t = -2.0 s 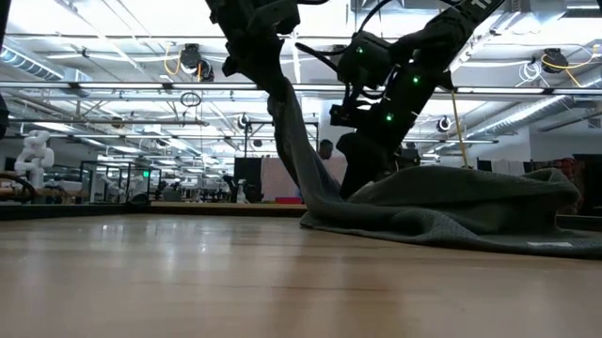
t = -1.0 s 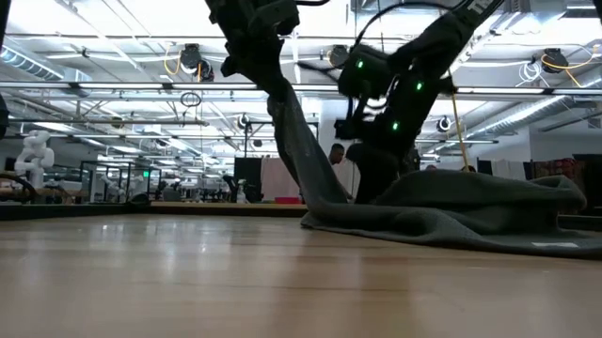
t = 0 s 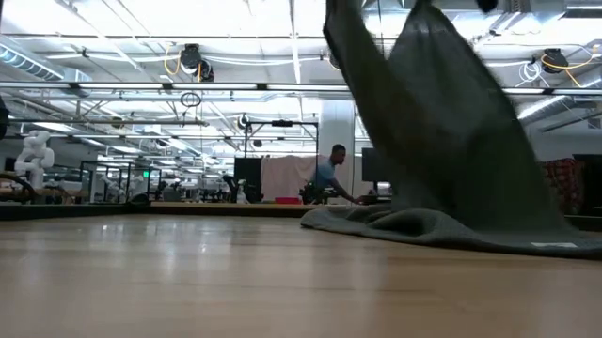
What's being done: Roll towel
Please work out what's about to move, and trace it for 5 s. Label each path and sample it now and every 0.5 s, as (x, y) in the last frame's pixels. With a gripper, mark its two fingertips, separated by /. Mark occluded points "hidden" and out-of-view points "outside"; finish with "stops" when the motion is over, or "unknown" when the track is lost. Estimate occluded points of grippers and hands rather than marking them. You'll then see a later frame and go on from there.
dark grey towel: (446, 146) (368, 117) (309, 99) (325, 122) (335, 132) (341, 144) (344, 160) (346, 176) (343, 155) (346, 177) (334, 167)
robot's left gripper: outside outside outside outside outside outside (276, 37)/(276, 37) (272, 75)/(272, 75) (286, 27)/(286, 27) (280, 71)/(280, 71) (284, 58)/(284, 58)
robot's right gripper: outside outside outside outside outside outside (383, 7)/(383, 7) (370, 59)/(370, 59) (406, 34)/(406, 34) (382, 64)/(382, 64) (396, 69)/(396, 69)

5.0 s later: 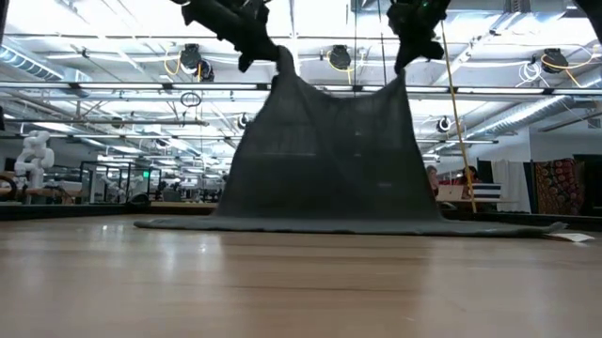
dark grey towel: (334, 167) (337, 175) (339, 184) (339, 193) (340, 199) (347, 210) (353, 215) (357, 217) (357, 217) (356, 216) (351, 205)
robot's left gripper: (284, 58)/(284, 58) (250, 101)/(250, 101) (244, 104)/(244, 104) (230, 133)/(230, 133) (224, 148)/(224, 148) (212, 154)/(211, 151) (163, 168)/(156, 156) (176, 176)/(169, 174) (148, 209)/(144, 209) (159, 219)/(155, 222) (173, 160)/(173, 160)
robot's right gripper: (396, 69)/(396, 69) (401, 82)/(401, 82) (455, 112)/(455, 112) (476, 140)/(476, 140) (486, 156)/(486, 157) (482, 155)/(482, 155) (476, 155)/(476, 156) (461, 155)/(461, 155) (459, 155)/(459, 155) (459, 155)/(459, 155) (471, 148)/(472, 148)

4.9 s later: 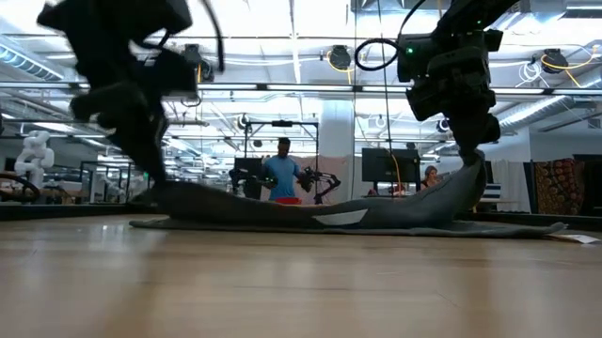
dark grey towel: (352, 213) (350, 175) (350, 179) (348, 180) (343, 177) (339, 176) (340, 184) (346, 191) (356, 192) (367, 195) (376, 197)
robot's left gripper: (166, 184)/(166, 184) (224, 85)/(224, 85) (246, 75)/(247, 75) (228, 89)/(228, 89) (199, 104)/(199, 104) (183, 126)/(183, 126) (171, 150)/(171, 150) (162, 167)/(162, 166) (152, 188)/(151, 188) (168, 183)/(160, 178) (157, 187)/(150, 178)
robot's right gripper: (468, 154)/(468, 154) (483, 102)/(483, 102) (428, 98)/(428, 99) (454, 99)/(454, 99) (460, 82)/(460, 82) (470, 82)/(471, 83) (484, 93)/(484, 94) (486, 96)/(486, 96) stops

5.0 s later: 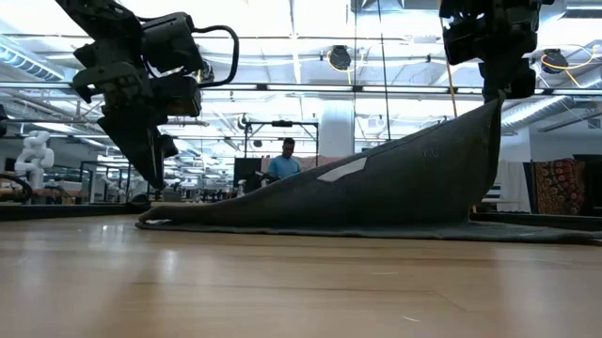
dark grey towel: (376, 197) (391, 202) (399, 203) (374, 226) (374, 226) (374, 226) (374, 226) (374, 226) (371, 226) (365, 227) (359, 227)
robot's left gripper: (157, 187)/(150, 178) (161, 197)/(155, 189) (158, 198)/(152, 190) (158, 199)/(155, 191) (166, 197)/(162, 189) (146, 210)/(145, 207) (164, 203)/(159, 197) (161, 221)/(153, 222) (161, 210)/(160, 210) (146, 196)/(142, 195) (119, 220)/(112, 219)
robot's right gripper: (490, 94)/(490, 95) (506, 94)/(506, 95) (533, 94)/(533, 98) (565, 78)/(565, 100) (527, 72)/(524, 88) (501, 73)/(501, 81) (494, 71)/(495, 79) (493, 70)/(493, 78) (493, 70)/(494, 78) (494, 71)/(494, 79) (489, 71)/(489, 79)

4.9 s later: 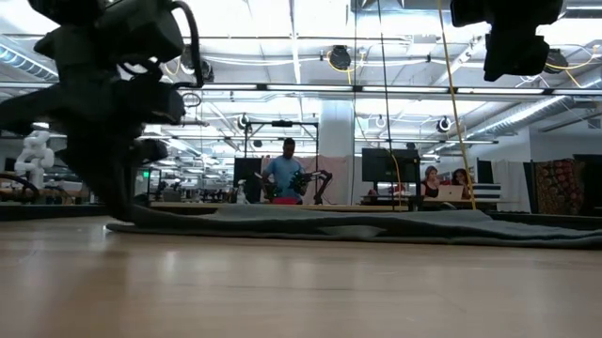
dark grey towel: (359, 227) (358, 227) (356, 227) (356, 227) (359, 227) (362, 229) (372, 232) (376, 234) (378, 234) (376, 235) (351, 233)
robot's left gripper: (124, 216)/(120, 215) (126, 171)/(111, 155) (154, 140)/(159, 118) (218, 178)/(229, 166) (203, 240)/(213, 236) (189, 234)/(197, 233) (229, 180)/(239, 171) (235, 168)/(254, 153) (222, 242)/(245, 232) (224, 241)/(242, 236) (225, 230)/(240, 228)
robot's right gripper: (490, 72)/(490, 80) (475, 70)/(476, 76) (462, 116)/(463, 117) (444, 129)/(444, 129) (444, 181)/(444, 182) (470, 233)/(470, 233) (447, 223)/(448, 224) (444, 176)/(444, 176) (457, 208)/(457, 208) (504, 240)/(504, 240) (492, 237)/(492, 237)

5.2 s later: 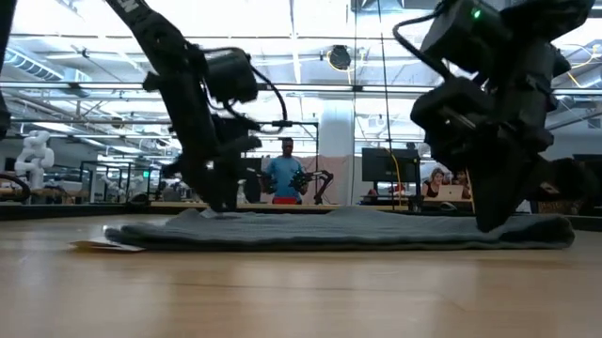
dark grey towel: (340, 232) (340, 232) (340, 232) (337, 232) (318, 232) (292, 232) stops
robot's left gripper: (221, 212)/(233, 210) (214, 159)/(221, 147) (246, 158)/(255, 141) (203, 241)/(218, 232) (180, 243)/(194, 239) (167, 126)/(171, 103) (111, 85)/(76, 56) (103, 128)/(22, 85) (146, 126)/(90, 106) (179, 113)/(140, 109) (161, 133)/(106, 142)
robot's right gripper: (487, 230)/(487, 231) (495, 176)/(495, 177) (485, 195)/(485, 195) (491, 241)/(491, 241) (482, 237)/(482, 237) (477, 73)/(477, 74) (570, 129)/(566, 131) outside/(514, 170) (591, 180)/(487, 177) (493, 173)/(438, 153) (477, 147)/(424, 133)

